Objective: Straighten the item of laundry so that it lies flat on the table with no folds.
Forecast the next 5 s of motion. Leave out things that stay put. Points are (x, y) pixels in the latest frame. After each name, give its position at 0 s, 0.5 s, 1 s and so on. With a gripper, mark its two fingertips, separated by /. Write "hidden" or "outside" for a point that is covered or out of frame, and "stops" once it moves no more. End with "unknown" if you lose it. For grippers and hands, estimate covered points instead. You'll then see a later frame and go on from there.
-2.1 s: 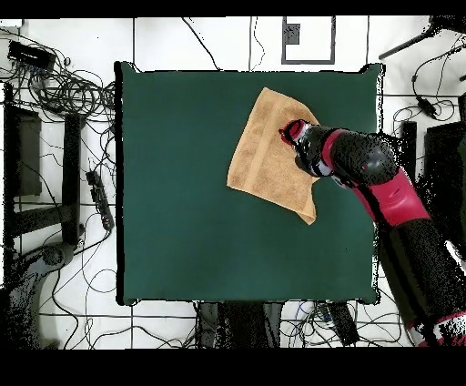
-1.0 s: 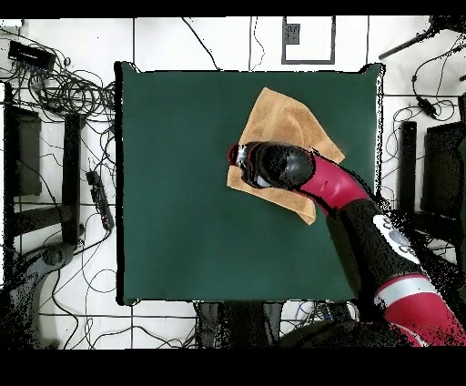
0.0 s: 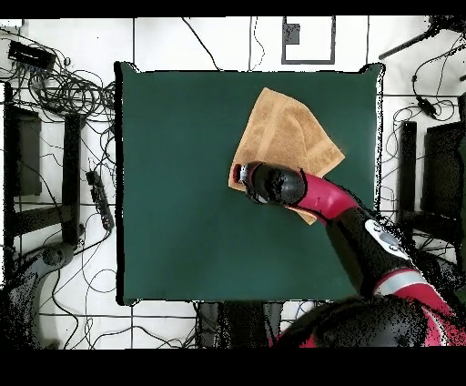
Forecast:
gripper: (243, 169)/(243, 169) (241, 173)/(241, 173) (220, 185)/(220, 185) (200, 195)/(200, 195) (227, 190)/(227, 190) (260, 187)/(260, 187) (277, 177)/(277, 177) (278, 175)/(278, 175) (277, 174)/(277, 174) stops

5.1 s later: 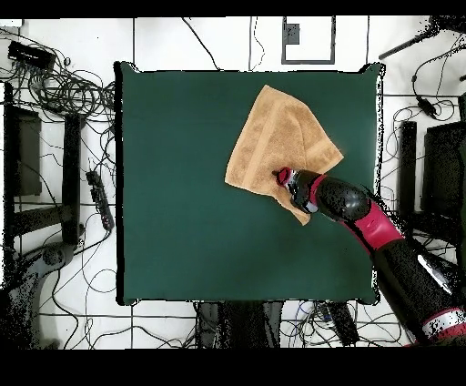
tan towel: (282, 151) (281, 149) (275, 143) (268, 140) (263, 138) stops
gripper: (275, 171)/(275, 171) (272, 169)/(272, 169) (256, 158)/(256, 158) (239, 148)/(239, 148) (233, 142)/(233, 142) (231, 140)/(231, 140) (214, 162)/(214, 162) (200, 196)/(200, 196) (227, 203)/(227, 203) (273, 190)/(273, 190) (315, 165)/(315, 165)

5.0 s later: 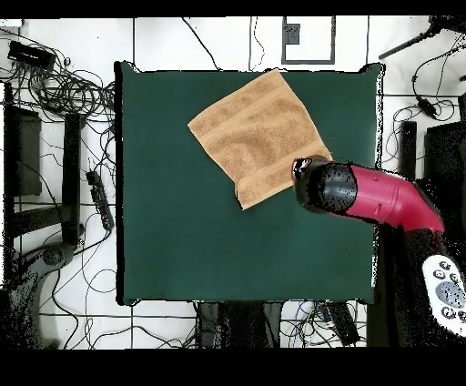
gripper: (315, 165)/(315, 165) (347, 145)/(347, 145) (337, 139)/(337, 139) (317, 146)/(317, 146) (308, 150)/(308, 150) (309, 152)/(309, 152) (305, 154)/(305, 154) (304, 153)/(304, 153) (305, 152)/(305, 152) (307, 154)/(307, 154) (314, 156)/(314, 156)

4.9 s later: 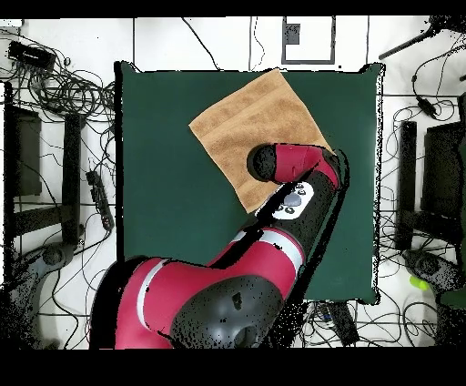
gripper: (313, 156)/(313, 156) (317, 155)/(317, 155) (328, 158)/(328, 158) (339, 162)/(339, 162) (340, 157)/(340, 157) (335, 149)/(335, 149) (319, 146)/(319, 146) (308, 143)/(308, 143) (303, 148)/(303, 148) (299, 156)/(299, 156) (296, 162)/(296, 162)

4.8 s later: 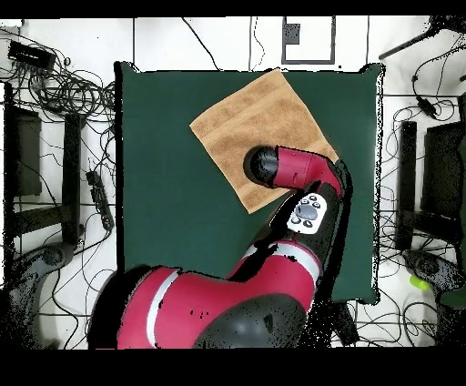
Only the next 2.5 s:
gripper: (297, 161)/(297, 161) (297, 161)/(297, 161) (300, 161)/(300, 161) (319, 167)/(319, 167) (335, 166)/(335, 166) (352, 159)/(352, 159)

